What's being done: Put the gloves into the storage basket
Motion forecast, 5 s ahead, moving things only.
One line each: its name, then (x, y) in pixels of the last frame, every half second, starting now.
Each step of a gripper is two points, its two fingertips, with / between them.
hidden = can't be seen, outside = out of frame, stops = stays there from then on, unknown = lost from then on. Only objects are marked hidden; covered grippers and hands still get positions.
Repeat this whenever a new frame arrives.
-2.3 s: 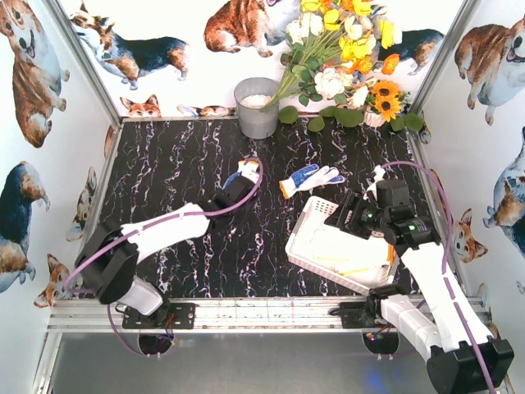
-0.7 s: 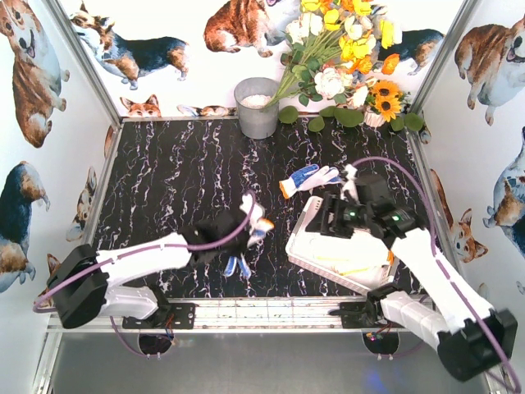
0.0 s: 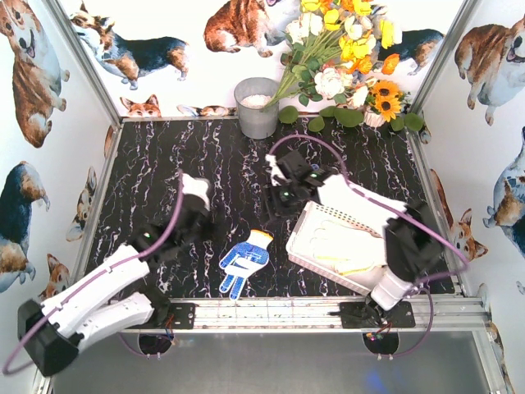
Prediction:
blue-dotted white work glove: (245, 262) (245, 262) (245, 262) (241, 269) (235, 256) (244, 227) (253, 208) (242, 206) (232, 217) (232, 232) (233, 246)
left gripper: (221, 236)/(221, 217) (206, 223)/(206, 203) (203, 223)/(204, 203) (203, 223)/(204, 203) (201, 222)/(202, 203) (198, 222)/(199, 204) (195, 222)/(195, 205) (191, 221)/(191, 204) stops
right gripper: (266, 216)/(277, 223) (255, 223)/(265, 229) (253, 227)/(263, 233) (254, 238)/(260, 242) (247, 229)/(251, 232) (249, 207)/(254, 210) (255, 194)/(261, 198) (246, 191)/(251, 196) (238, 208)/(243, 212) (237, 237)/(243, 240) (237, 258)/(243, 261)

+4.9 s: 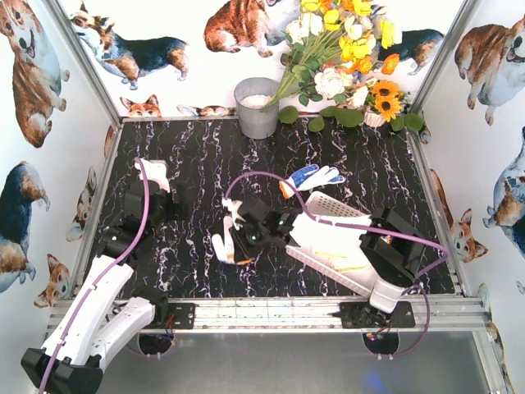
blue-dotted white work glove: (232, 244) (236, 255) (238, 261) stops
blue-dotted white work glove: (310, 181) (310, 181) hidden (310, 181) (311, 181) (289, 191) (255, 207) (261, 233) (267, 243) (266, 248) (264, 249)
left gripper: (188, 220)/(188, 204) (193, 213)/(192, 197) (189, 200)/(188, 184) (186, 195)/(185, 179) (187, 195)/(185, 179) (188, 197)/(187, 181) (190, 199)/(189, 183) (227, 228)/(231, 217) (255, 243)/(250, 225) (259, 243)/(253, 228) (259, 244)/(253, 230)
right gripper: (236, 260)/(242, 263) (239, 250)/(249, 256) (263, 218)/(276, 220) (276, 192)/(290, 192) (278, 192)/(287, 191) (274, 194)/(279, 194) (264, 194)/(269, 197) (265, 224)/(270, 226) (266, 235)/(270, 236) (266, 238)/(271, 240) (263, 241)/(268, 243)

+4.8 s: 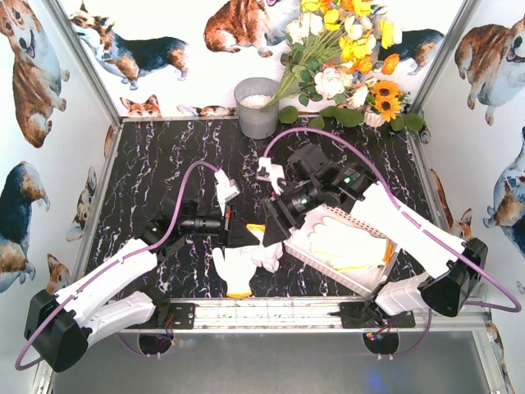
blue-dotted white work glove: (264, 249) (263, 249) (264, 233) (264, 205) (256, 204) (236, 195) (246, 208) (243, 222) (240, 235) (239, 245) (237, 253)
left gripper: (259, 243)/(253, 229) (259, 245)/(253, 231) (254, 234)/(248, 221) (207, 208)/(205, 193) (189, 201)/(188, 185) (185, 200)/(184, 185) (182, 199)/(180, 183) (182, 200)/(180, 184) (185, 203)/(185, 187) (197, 223)/(202, 211) (202, 235)/(208, 226)
right gripper: (263, 244)/(268, 245) (261, 237)/(267, 239) (260, 220)/(265, 223) (257, 191)/(262, 194) (248, 198)/(253, 201) (235, 179)/(240, 183) (236, 205)/(241, 209) (236, 233)/(241, 238) (236, 256)/(241, 260) (234, 268)/(239, 272) (235, 279)/(240, 282)

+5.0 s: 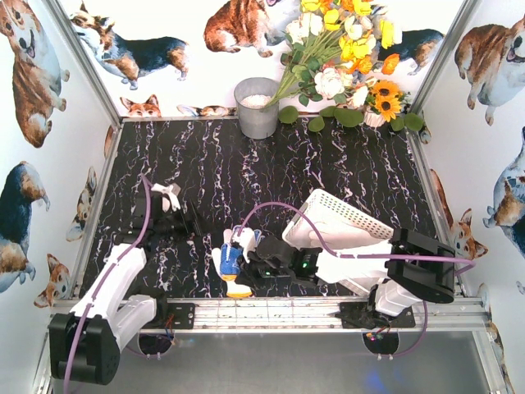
left gripper: (202, 236)/(208, 227) (216, 247)/(224, 240) (225, 244)/(233, 237) (230, 244)/(239, 236) (230, 243)/(239, 237) (228, 240)/(236, 235) (221, 239)/(228, 234) (221, 239)/(227, 234) (221, 240)/(229, 233) (218, 235)/(225, 224) (225, 254)/(232, 248)
right gripper: (235, 280)/(240, 283) (244, 285)/(249, 288) (252, 275)/(262, 285) (259, 271)/(265, 282) (258, 270)/(263, 279) (256, 269)/(261, 275) (248, 267)/(255, 273) (249, 267)/(255, 273) (249, 267)/(255, 274) (243, 251)/(251, 260) (246, 235)/(253, 242)

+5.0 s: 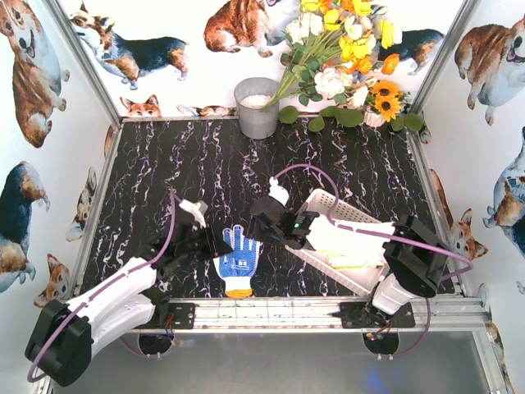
left gripper: (226, 255)/(233, 250) (231, 272)/(240, 268) (232, 274)/(241, 271) (234, 272)/(243, 268) (233, 265)/(242, 259) (223, 256)/(232, 248) (225, 255)/(234, 249) (225, 252)/(236, 244) (211, 251)/(220, 240) (215, 256)/(225, 248) (221, 260)/(230, 254)
right gripper: (246, 234)/(253, 240) (242, 234)/(250, 239) (243, 235)/(250, 239) (245, 223)/(253, 229) (251, 225)/(259, 231) (245, 258)/(254, 263) (244, 264)/(252, 268) (242, 265)/(251, 269) (241, 265)/(250, 268) (236, 267)/(247, 269) (241, 278)/(254, 281)

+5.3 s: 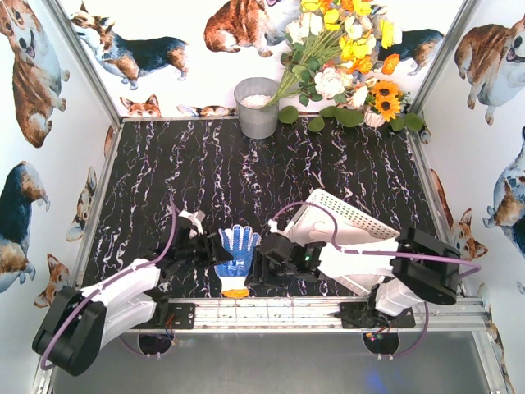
blue-dotted white work glove: (235, 262) (235, 262) (237, 260) (241, 255) (245, 249) stops
blue-dotted white work glove: (236, 261) (236, 261) (237, 259) (241, 254) (245, 248) stops
left gripper: (224, 263)/(233, 258) (224, 263)/(233, 258) (225, 262)/(235, 255) (236, 267)/(241, 251) (247, 282)/(241, 253) (254, 277)/(237, 246) (258, 272)/(241, 248) (259, 271)/(243, 252) (258, 272)/(242, 255) stops
right gripper: (244, 284)/(258, 287) (240, 290)/(254, 292) (243, 287)/(252, 290) (248, 276)/(254, 279) (255, 264)/(260, 268) (257, 263)/(261, 266) (257, 262)/(262, 265) (258, 256)/(265, 261) (259, 246)/(269, 254) (260, 249)/(270, 259) (261, 257)/(269, 266)

